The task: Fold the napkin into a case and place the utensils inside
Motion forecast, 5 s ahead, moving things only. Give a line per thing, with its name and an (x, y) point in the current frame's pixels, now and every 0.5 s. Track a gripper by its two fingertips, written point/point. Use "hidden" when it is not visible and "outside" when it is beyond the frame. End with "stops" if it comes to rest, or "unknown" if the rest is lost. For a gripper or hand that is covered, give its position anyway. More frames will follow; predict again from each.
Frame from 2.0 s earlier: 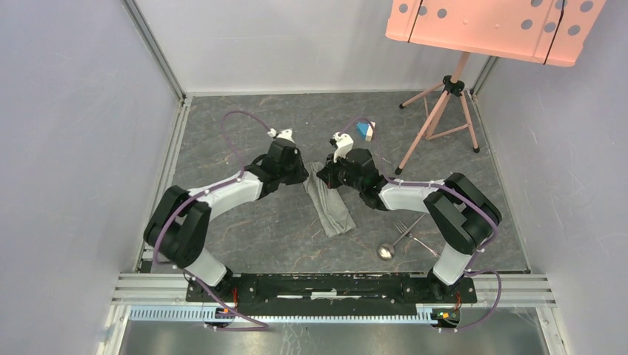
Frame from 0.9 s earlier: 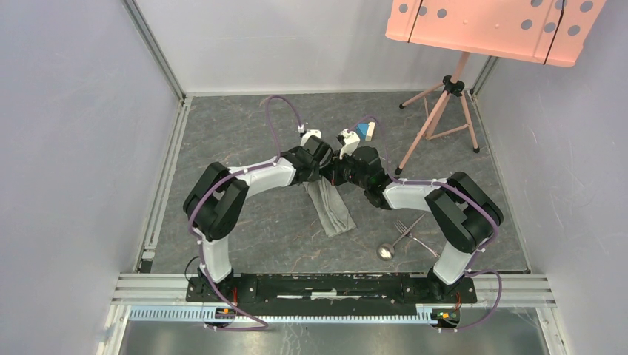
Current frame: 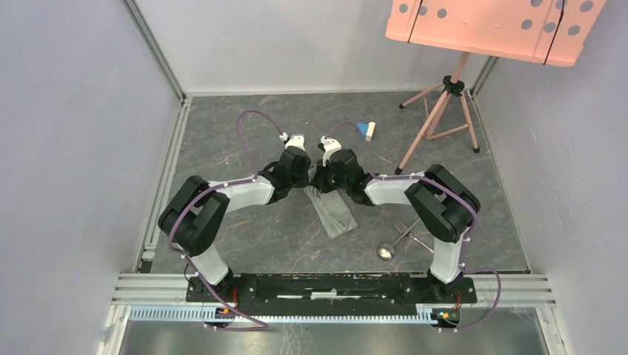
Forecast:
robot's left gripper: (307, 175)/(307, 175) (304, 174)/(304, 174) (305, 174)/(305, 174) (305, 171)/(305, 171) (304, 173)/(304, 173) (306, 174)/(306, 174) (309, 175)/(313, 175) (304, 173)/(307, 172) (312, 178)/(315, 177) (310, 169)/(314, 168) (298, 188)/(306, 184)
robot's right gripper: (312, 182)/(312, 182) (310, 177)/(315, 175) (305, 173)/(310, 170) (306, 177)/(307, 176) (312, 176)/(318, 174) (308, 174)/(308, 174) (314, 175)/(319, 173) (324, 183)/(324, 183) (317, 181)/(317, 181) (324, 192)/(330, 189) (322, 198)/(330, 191)

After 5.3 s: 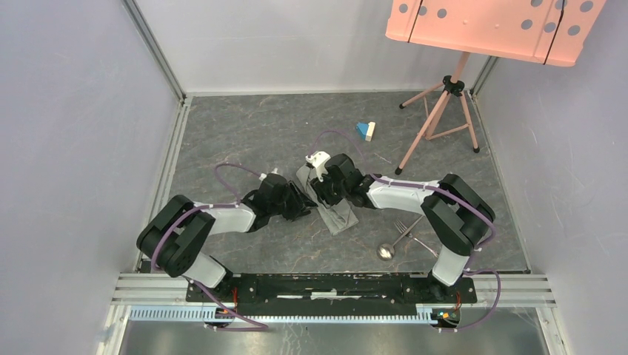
gray cloth napkin: (327, 200) (326, 200) (324, 200) (324, 200) (325, 200) (325, 200) (325, 200) (306, 211) (294, 231) (307, 224) (312, 216)
robot's left gripper: (310, 209)/(315, 204) (316, 204)/(316, 203) (316, 203)/(316, 203) (293, 192)/(295, 189) (306, 173)/(306, 173) (309, 177)/(309, 177) (305, 177)/(306, 175) (249, 162)/(257, 154) (235, 176)/(245, 168) (253, 188)/(264, 178) (295, 195)/(300, 192)
robot's right gripper: (319, 199)/(327, 192) (322, 198)/(323, 197) (316, 200)/(316, 200) (315, 201)/(318, 199) (317, 200)/(317, 200) (310, 208)/(320, 198) (315, 202)/(317, 200) (305, 207)/(305, 207) (285, 234)/(285, 234) (313, 218)/(314, 218) (317, 215)/(323, 209)

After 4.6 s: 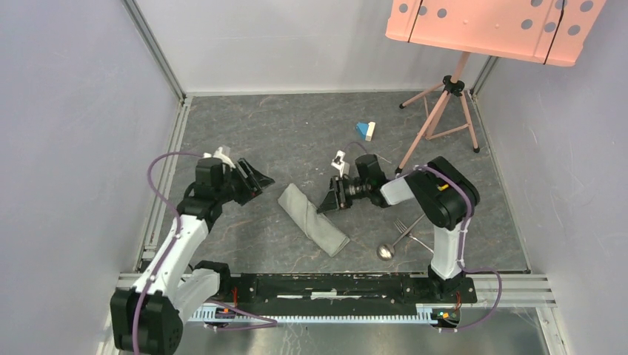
gray cloth napkin: (313, 220) (312, 215) (311, 211) (315, 201) (319, 191) (318, 190) (319, 191) (307, 206) (289, 229) (283, 239) (285, 241)
robot's left gripper: (262, 190)/(273, 181) (298, 192)/(301, 189) (293, 185)/(295, 184) (281, 173)/(293, 166) (280, 182)/(294, 175) (292, 194)/(304, 188) (303, 189)/(313, 184) (294, 200)/(304, 197) (272, 230)/(280, 223) (270, 248)/(274, 243) (269, 257)/(273, 252)
robot's right gripper: (318, 211)/(322, 210) (317, 235)/(320, 229) (336, 228)/(339, 224) (326, 243)/(332, 236) (343, 183)/(354, 180) (340, 196)/(349, 193) (338, 155)/(348, 152) (332, 169)/(339, 168) (300, 206)/(307, 202) (286, 201)/(293, 196) (290, 211)/(294, 210)

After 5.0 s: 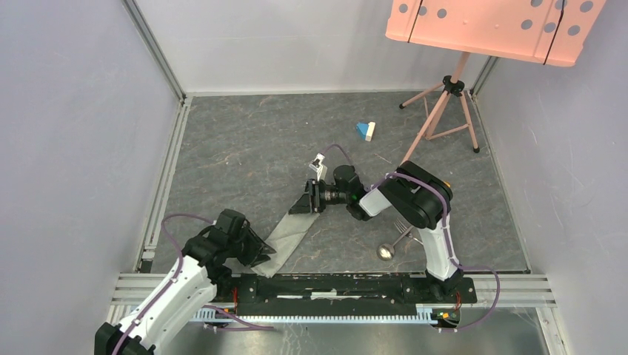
metal spoon: (399, 239) (399, 239) (399, 239) (399, 239) hidden hidden hidden hidden (339, 190) (326, 212) (319, 233)
robot's left gripper: (269, 256)/(273, 251) (265, 255)/(272, 248) (264, 223)/(279, 212) (261, 199)/(279, 203) (252, 203)/(271, 212) (251, 207)/(270, 217) (250, 208)/(269, 217) (251, 208)/(270, 216) (269, 200)/(285, 202) (293, 191)/(298, 204) (312, 185)/(309, 197)
robot's right gripper: (290, 211)/(294, 210) (287, 208)/(292, 207) (306, 189)/(318, 177) (381, 203)/(389, 173) (409, 235)/(399, 213) (399, 249)/(386, 231) (399, 245)/(394, 239) (391, 234)/(391, 234) (373, 188)/(373, 188) (318, 213)/(318, 213) (318, 231)/(318, 231)

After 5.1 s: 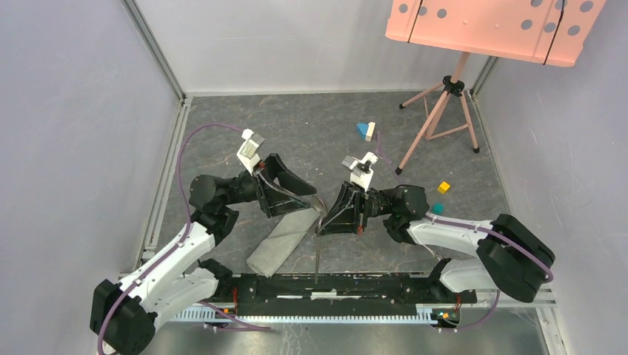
metal spoon: (319, 236) (315, 242) (305, 237) (300, 237) (298, 237) (296, 236) (295, 237) (297, 236) (308, 229) (319, 208) (316, 202)
robot's left gripper: (316, 189)/(311, 203) (323, 198)/(323, 198) (315, 192)/(315, 192) (312, 197)/(312, 197) (309, 197)/(309, 197) (310, 197)/(310, 197) (310, 197)/(310, 197) (310, 197)/(310, 197) (280, 180)/(301, 189) (266, 240)/(270, 237) (264, 261)/(267, 258)
robot's right gripper: (316, 231)/(316, 231) (313, 233)/(313, 233) (318, 220)/(323, 200) (317, 200)/(323, 190) (318, 202)/(324, 192) (308, 202)/(311, 198) (306, 208)/(307, 206) (305, 205)/(306, 205) (327, 204)/(327, 204) (339, 190)/(339, 190) (335, 186)/(335, 186)

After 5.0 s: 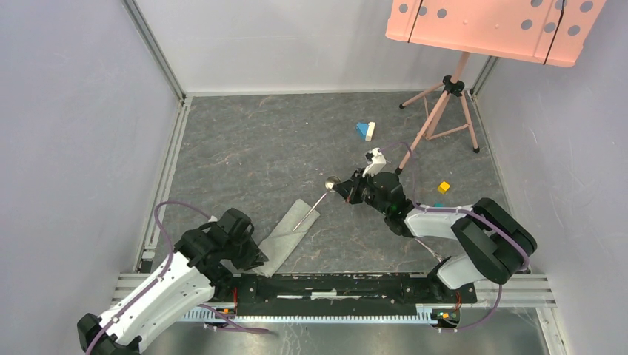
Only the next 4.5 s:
metal spoon: (316, 202) (314, 207) (303, 222) (298, 230) (294, 236) stops
robot's left gripper: (263, 261)/(266, 259) (261, 272)/(264, 269) (262, 273)/(265, 270) (264, 272)/(267, 269) (263, 272)/(268, 268) (260, 269)/(273, 256) (259, 266)/(272, 253) (259, 256)/(275, 241) (255, 222)/(270, 220) (258, 220)/(272, 223)
robot's right gripper: (334, 186)/(334, 186) (328, 193)/(328, 193) (320, 206)/(320, 206) (315, 217)/(315, 217) (314, 221)/(314, 221) (312, 222)/(320, 222) (316, 220)/(316, 220) (316, 220)/(324, 219) (353, 209)/(365, 188) (405, 224)/(410, 209)

